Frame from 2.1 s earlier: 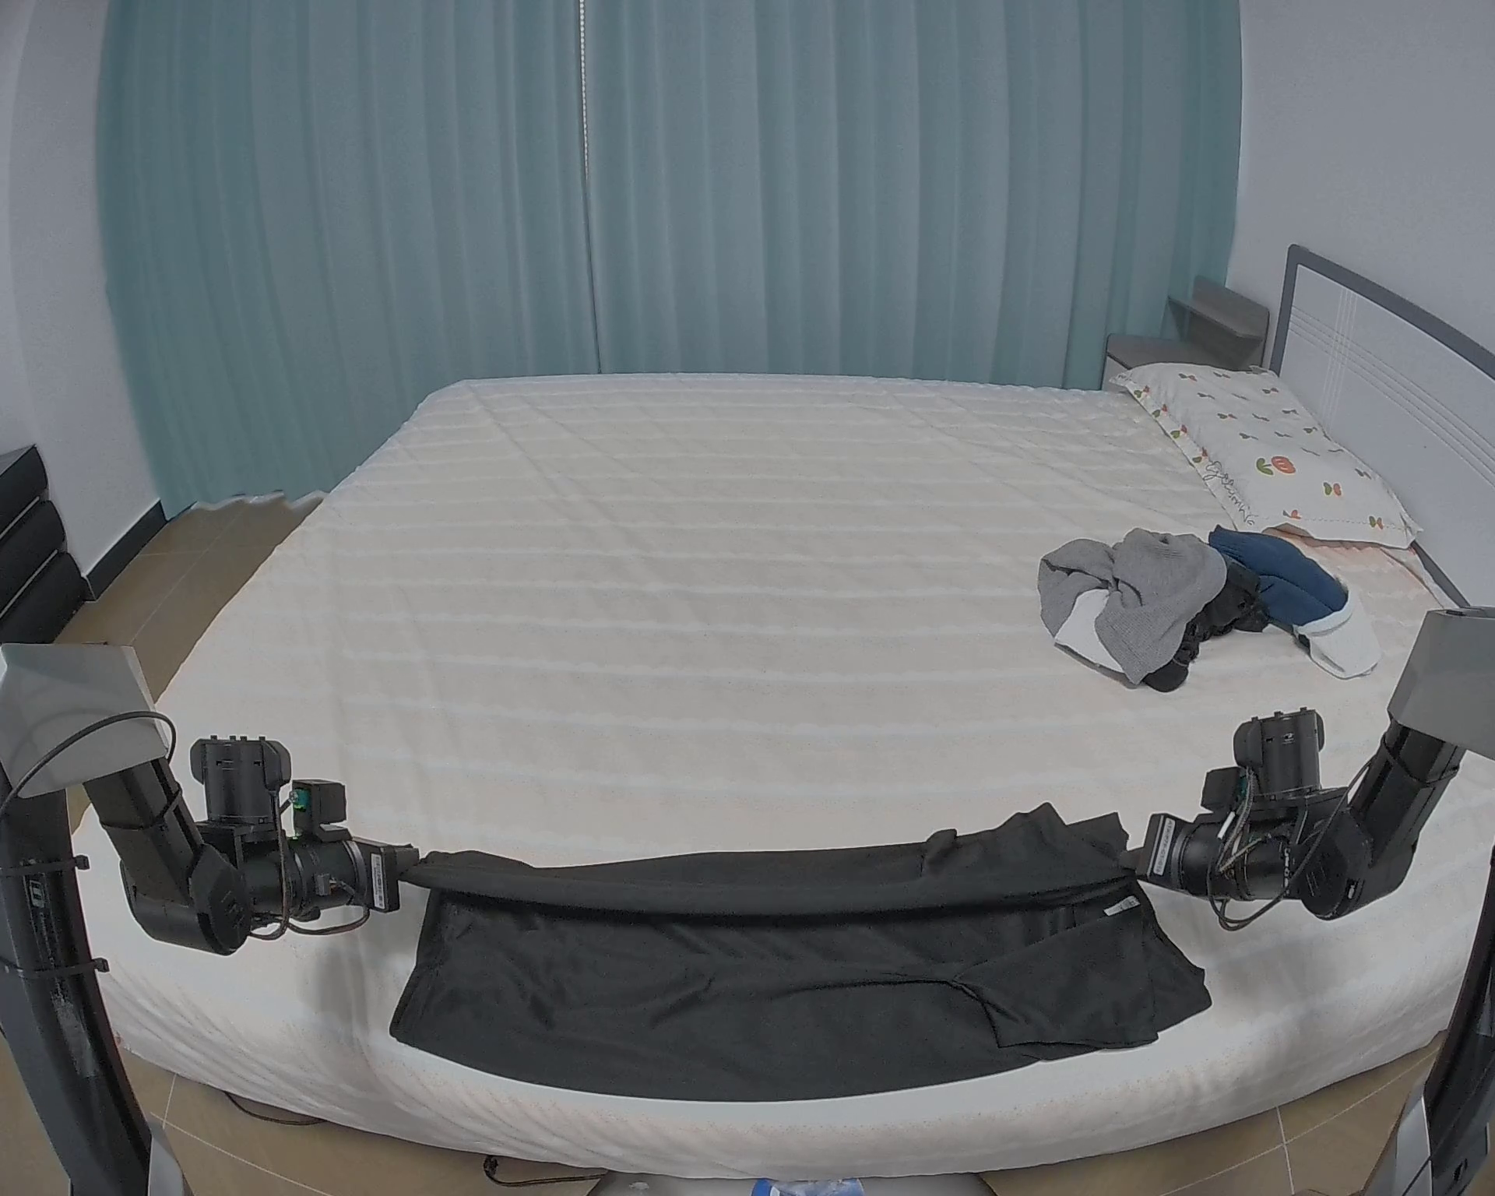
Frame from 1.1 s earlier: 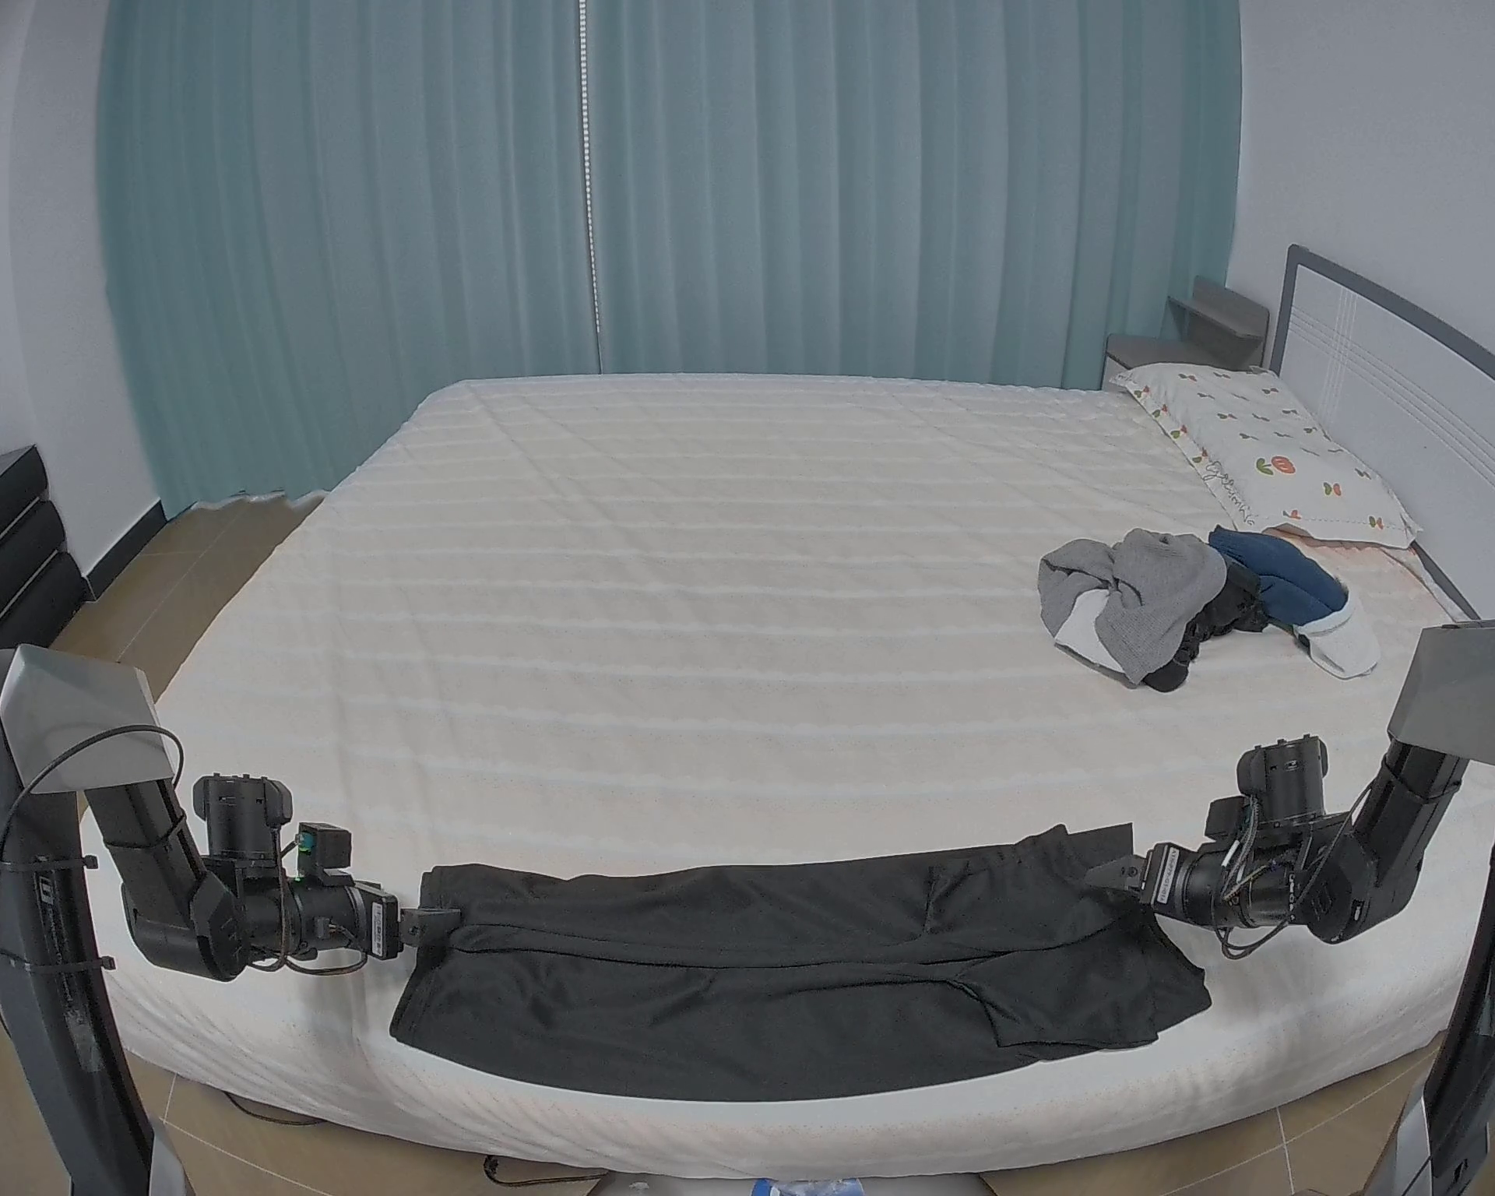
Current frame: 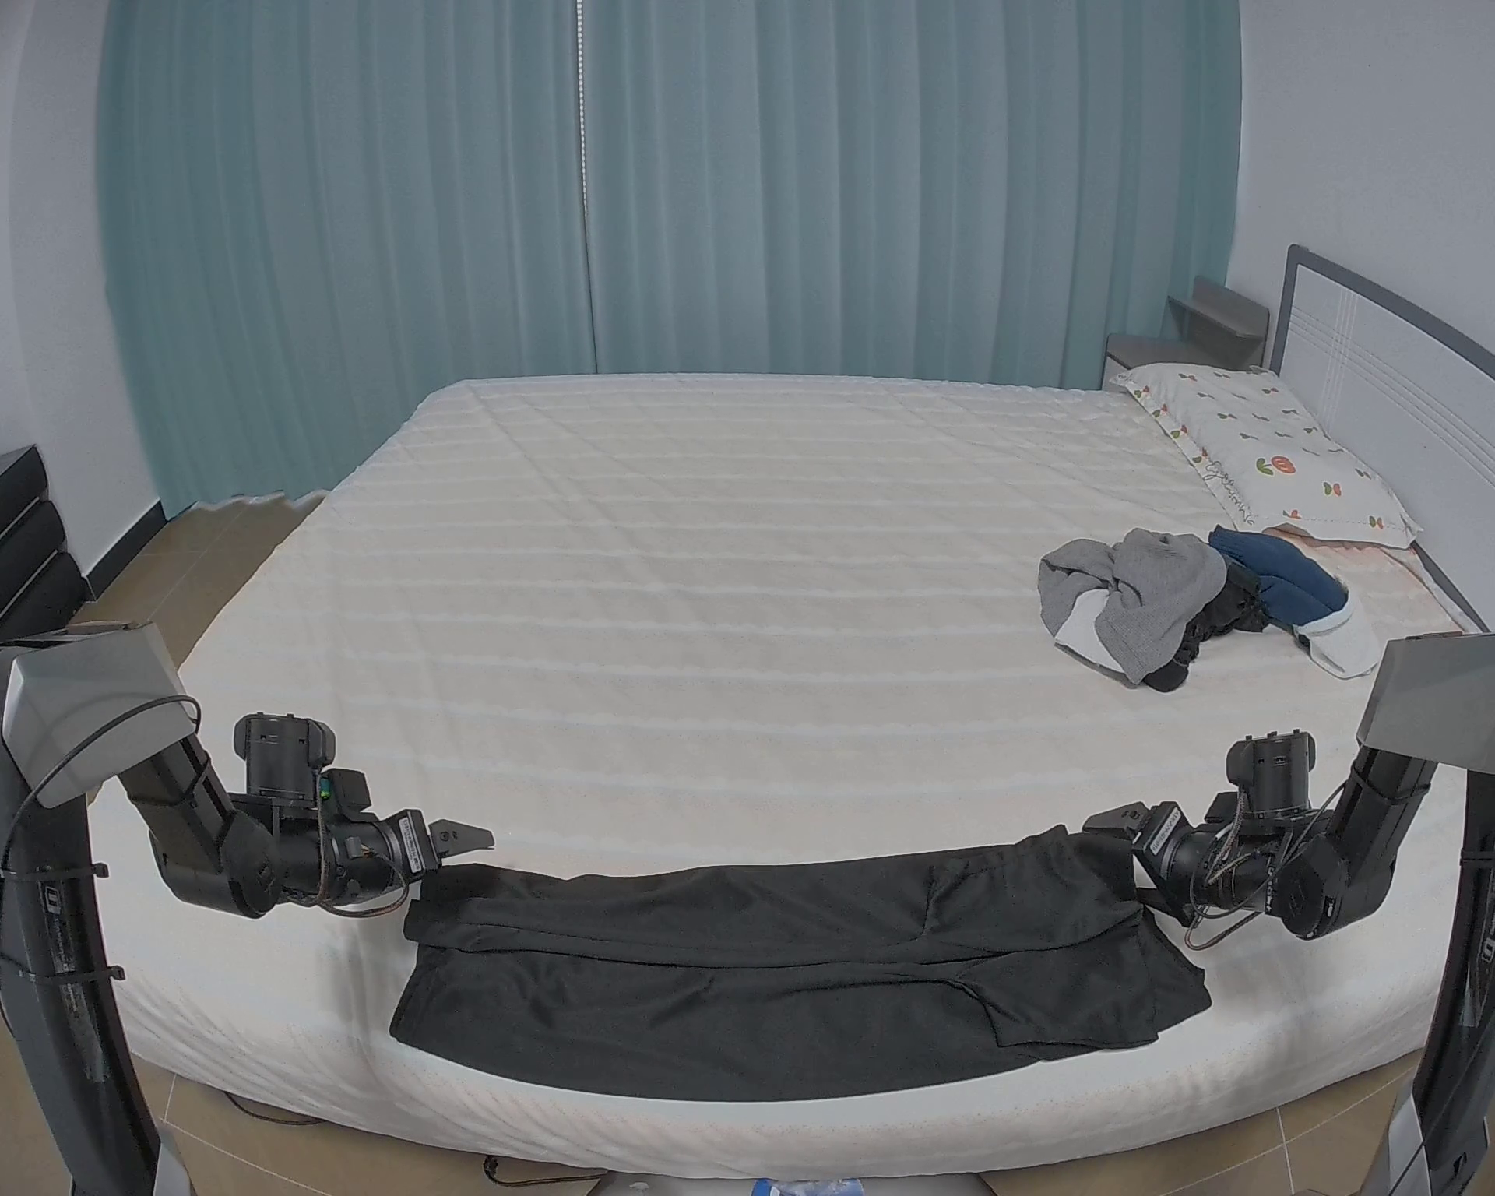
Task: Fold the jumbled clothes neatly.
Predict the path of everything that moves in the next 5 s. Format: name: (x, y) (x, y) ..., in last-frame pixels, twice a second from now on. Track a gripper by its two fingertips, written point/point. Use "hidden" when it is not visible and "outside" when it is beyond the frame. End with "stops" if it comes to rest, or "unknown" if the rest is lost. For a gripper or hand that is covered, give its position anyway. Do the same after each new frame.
robot's left gripper: (418, 869)/(489, 840) (433, 862)/(438, 860) (423, 849)/(428, 848) (425, 848)/(430, 847) (426, 849)/(431, 848) (397, 859)/(464, 840) (407, 848)/(474, 807) (406, 842)/(473, 801) (406, 846)/(473, 805) (411, 857)/(479, 817) (413, 861)/(481, 821)
robot's right gripper: (1092, 816)/(1139, 883) (1089, 819)/(1137, 885) (1093, 800)/(1141, 866) (1086, 796)/(1129, 851) (1112, 817)/(1115, 821) (1099, 781)/(1144, 841) (1046, 815)/(1118, 849) (1039, 809)/(1119, 832) (1111, 790)/(1185, 820) (1038, 804)/(1119, 826) (1034, 874)/(1104, 888)

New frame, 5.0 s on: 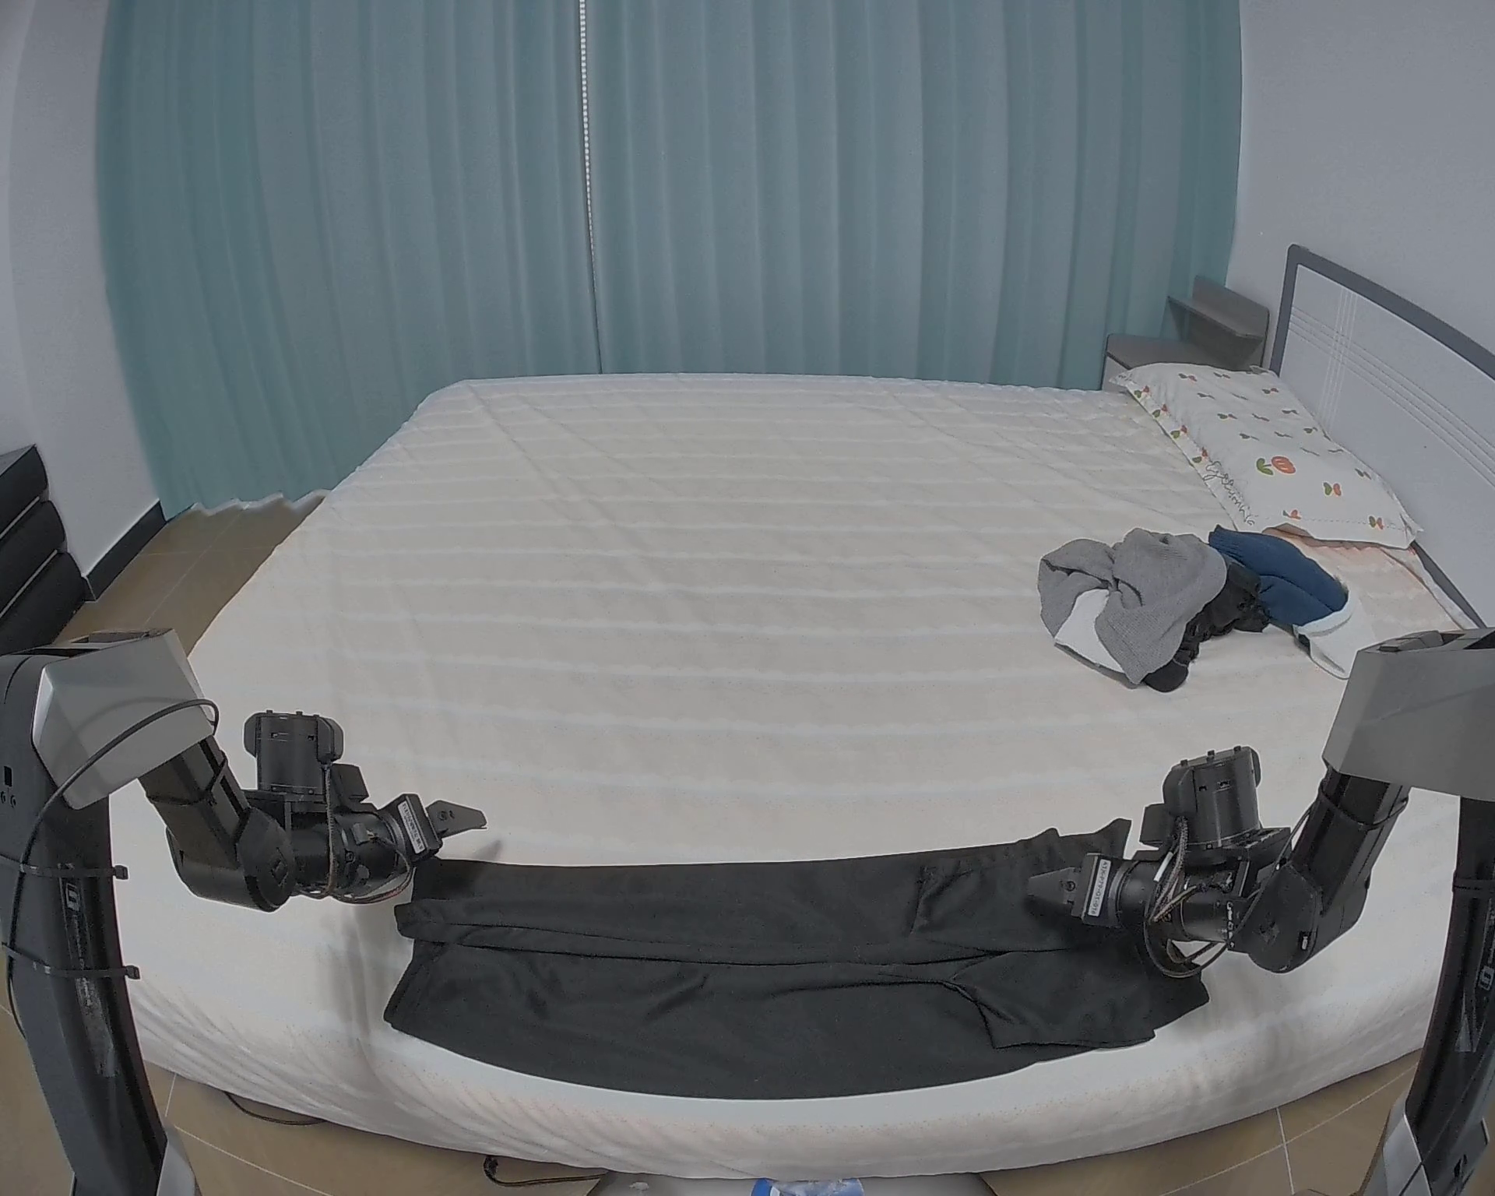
robot's right gripper: (1034, 874)/(1104, 888) (1101, 900)/(1106, 902) (1064, 852)/(1144, 872) (968, 802)/(1063, 811) (928, 836)/(1022, 831) (964, 822)/(969, 822) (911, 839)/(1003, 832) (952, 857)/(962, 856) (934, 837)/(962, 834) (946, 811)/(1042, 820) (1013, 809)/(1093, 836)

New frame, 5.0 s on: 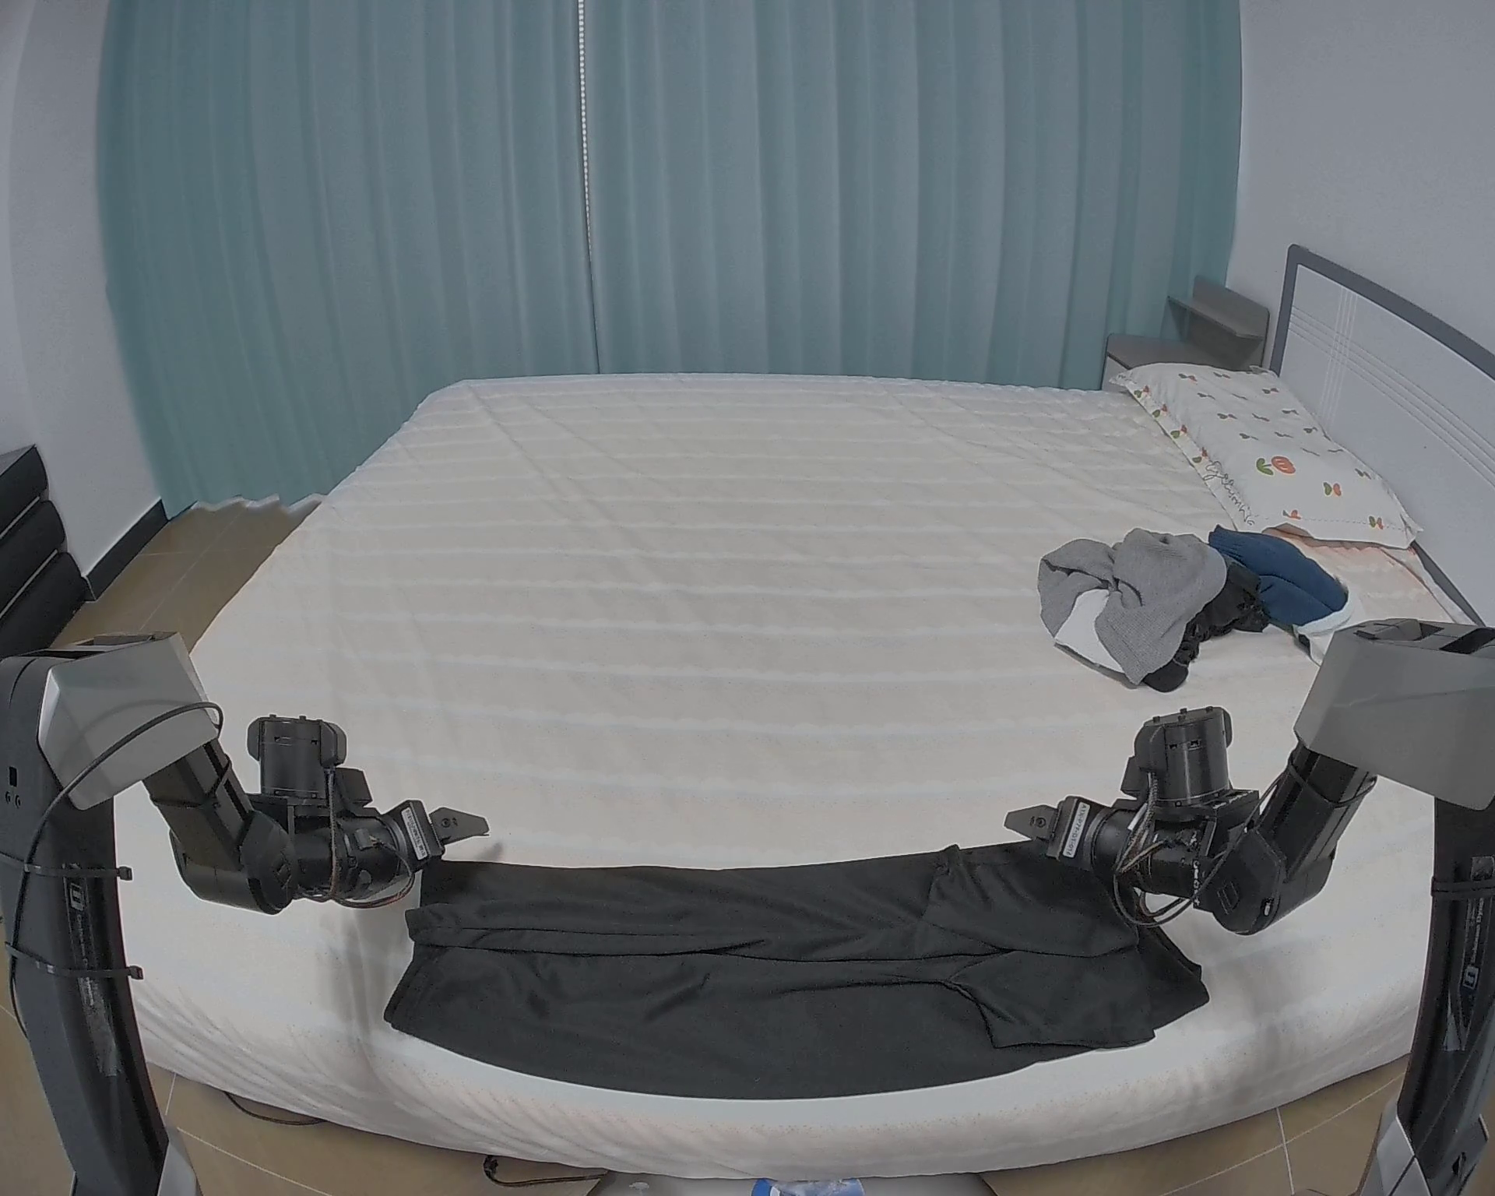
black short-sleeved shirt: (797, 969) (797, 969) (799, 967) (799, 967) (797, 958) (792, 918) stops
robot's left gripper: (414, 865)/(483, 828) (414, 865)/(483, 828) (414, 865)/(483, 828) (414, 864)/(482, 827) (401, 838)/(468, 796) (395, 875)/(461, 818) (415, 893)/(481, 823) (444, 866)/(456, 854) (438, 807)/(442, 803) (445, 796)/(448, 792) (447, 796)/(451, 791)
robot's right gripper: (1013, 809)/(1093, 836) (1042, 833)/(1081, 846) (1072, 813)/(1076, 815) (1043, 794)/(1116, 825) (1089, 822)/(1152, 879) (1110, 815)/(1154, 887) (1107, 836)/(1152, 907) (1112, 828)/(1158, 898) (1074, 824)/(1134, 892) (1039, 829)/(1096, 907) (1045, 809)/(1098, 885)

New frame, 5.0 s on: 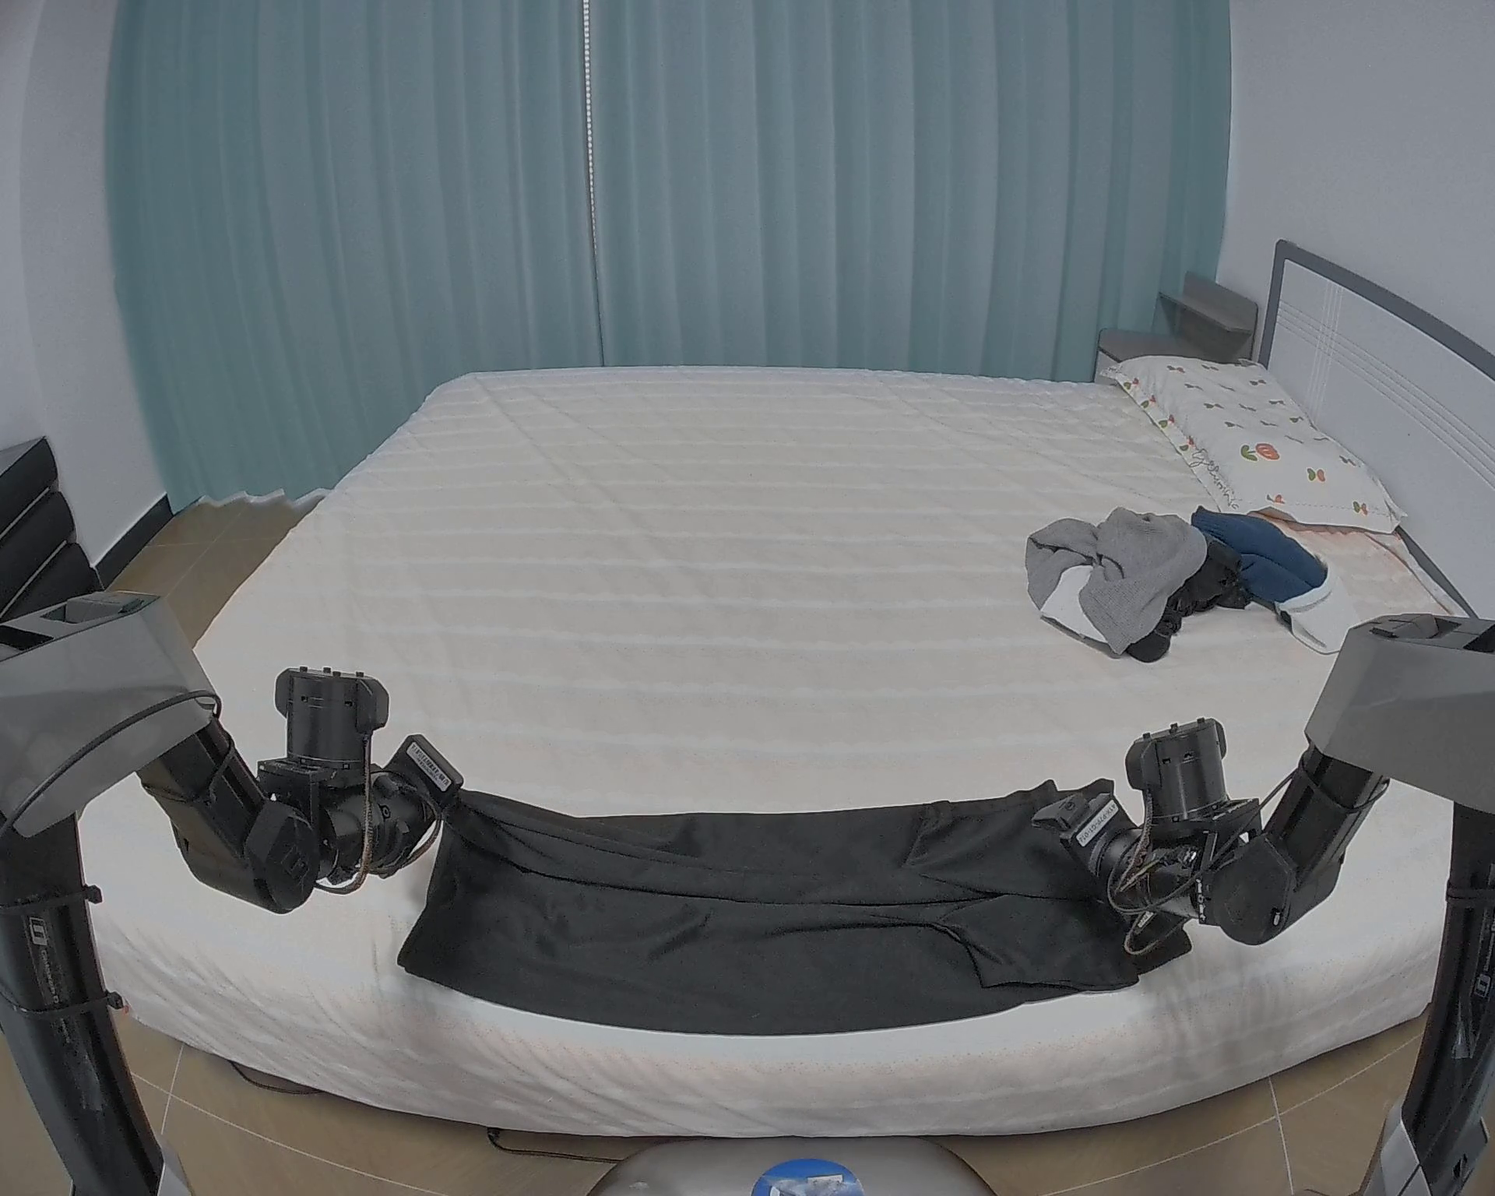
black short-sleeved shirt: (790, 911) (787, 898) (784, 886) (781, 874) (780, 870) (779, 860) (783, 871) (790, 902) stops
robot's left gripper: (447, 796)/(451, 791) (450, 793)/(453, 788) (451, 765)/(455, 761) (431, 691)/(434, 686) (421, 739)/(424, 735) (422, 683)/(424, 678) (428, 718)/(430, 713) (418, 796)/(421, 793) (425, 864)/(429, 862) (383, 877)/(461, 836) (381, 814)/(444, 753)
robot's right gripper: (1045, 809)/(1098, 885) (1075, 844)/(1078, 848) (1078, 781)/(1080, 785) (1090, 684)/(1093, 689) (1085, 730)/(1088, 734) (1083, 656)/(1085, 660) (1078, 686)/(1081, 691) (1084, 769)/(1088, 772) (1078, 847)/(1082, 850) (1068, 812)/(1136, 859) (1123, 789)/(1165, 858)

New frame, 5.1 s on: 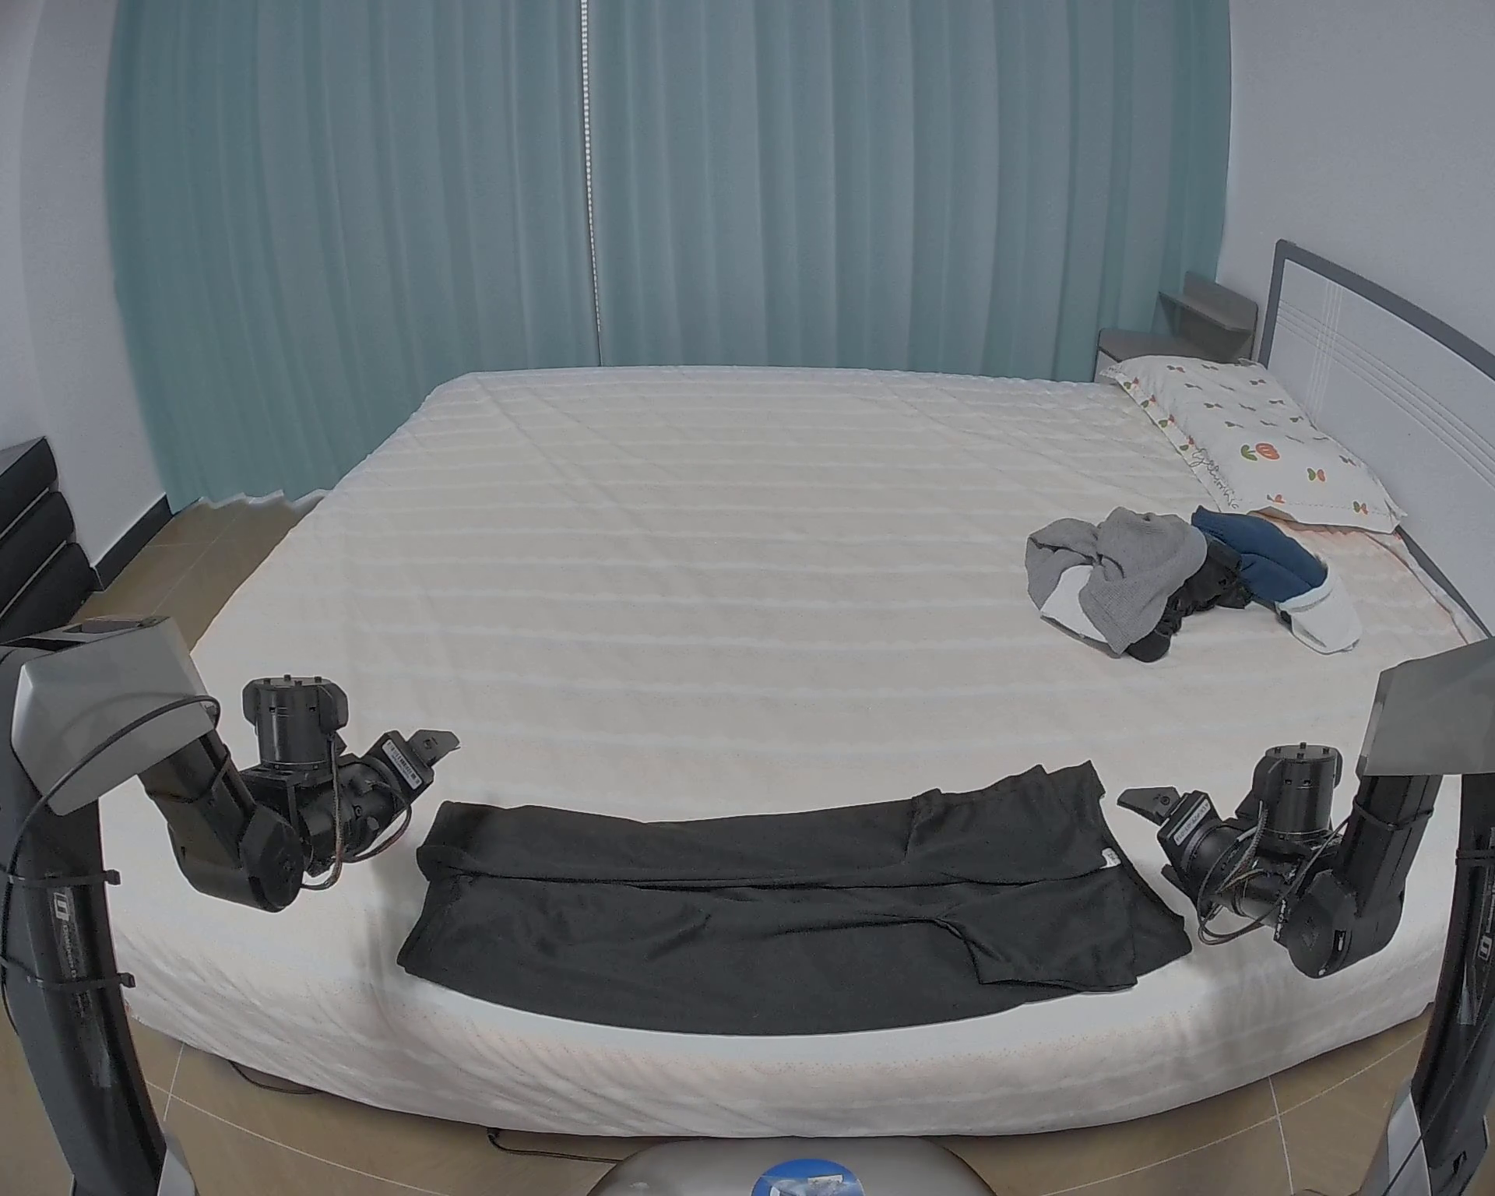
black short-sleeved shirt: (792, 911) (792, 911) (791, 910) (787, 907) (787, 909) (787, 909) (787, 909) (787, 909) (787, 909) (787, 883) (785, 862)
robot's left gripper: (390, 804)/(453, 743) (426, 815)/(488, 758) (440, 799)/(443, 796) (425, 789)/(428, 785) (389, 825)/(443, 758) (396, 858)/(457, 794) (411, 863)/(472, 805) (431, 831)/(435, 828) (400, 855)/(463, 799) (384, 870)/(458, 819) (403, 878)/(474, 834)
robot's right gripper: (1126, 790)/(1166, 860) (1117, 800)/(1149, 874) (1114, 810)/(1147, 883) stops

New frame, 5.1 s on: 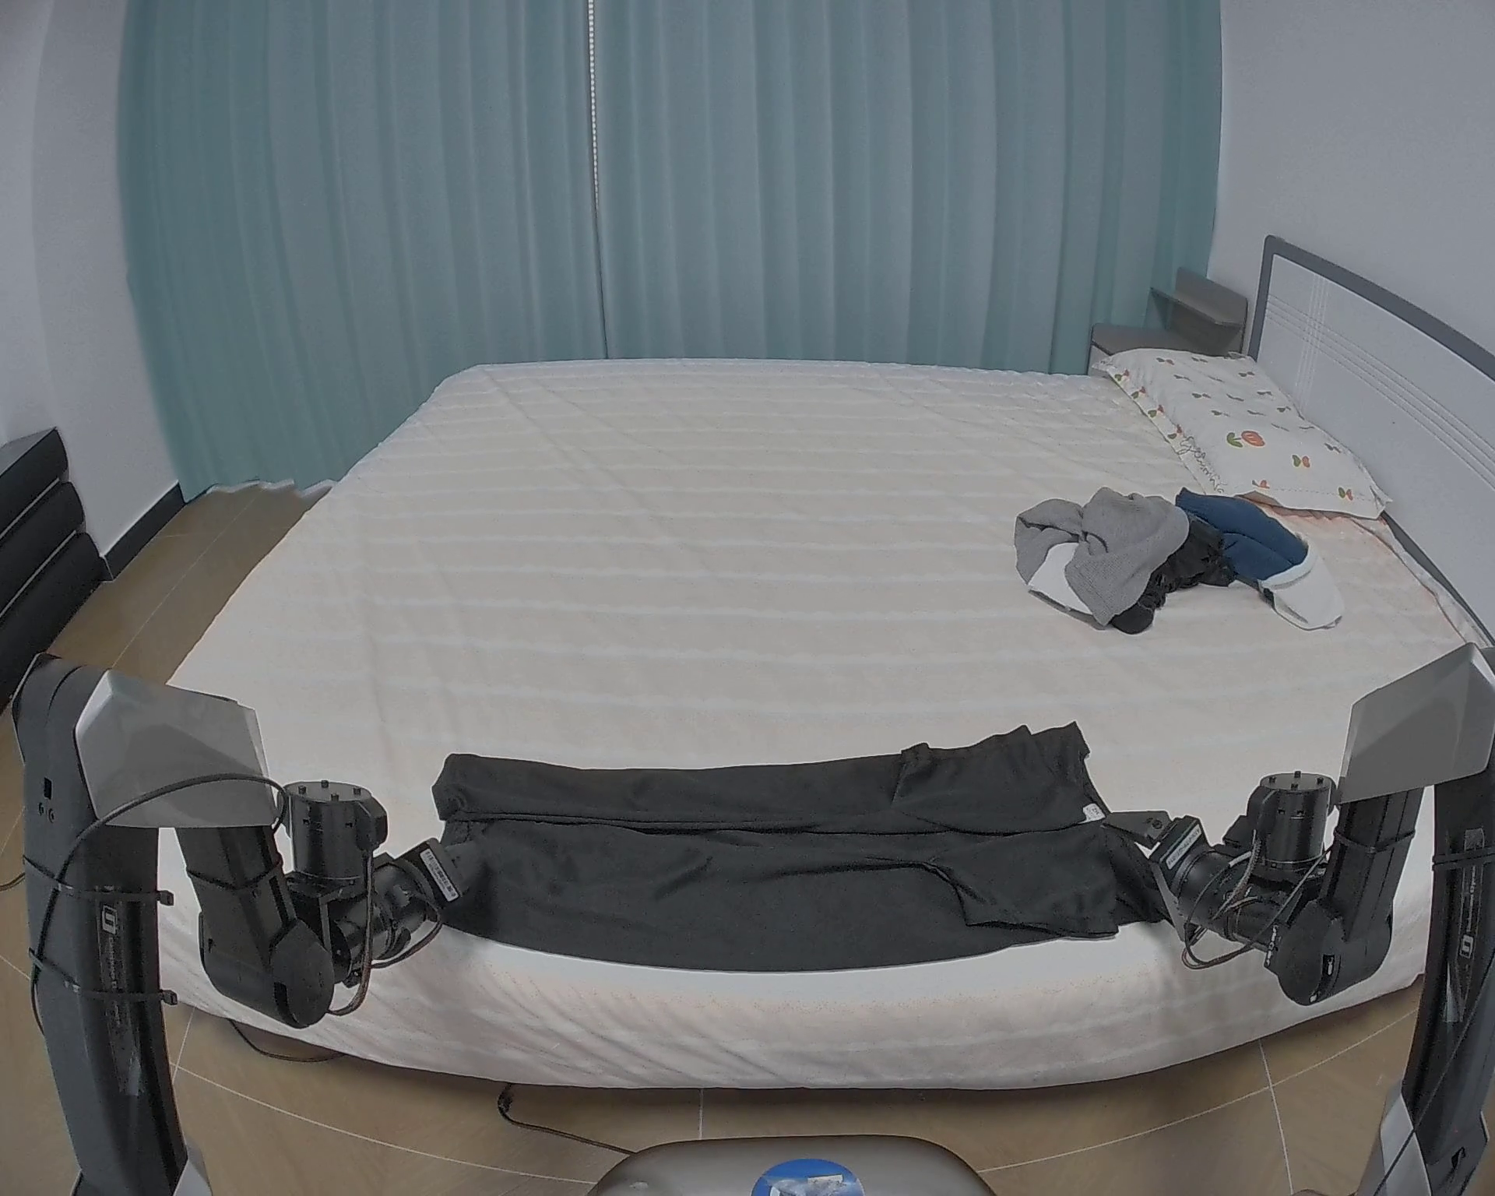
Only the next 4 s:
black short-sleeved shirt: (785, 857) (782, 857) (780, 857) (780, 866) (784, 906) (785, 926) stops
robot's left gripper: (416, 882)/(470, 851) (422, 901)/(426, 899) (405, 908)/(430, 899) (373, 860)/(448, 814) (388, 842)/(457, 793) (402, 857)/(478, 824) (420, 877)/(501, 855) (426, 892)/(511, 876) (459, 885)/(466, 884)
robot's right gripper: (1112, 813)/(1145, 884) (1112, 814)/(1144, 885) (1111, 815)/(1144, 886) (1119, 796)/(1146, 872) (1130, 780)/(1150, 860) (1126, 787)/(1148, 865) stops

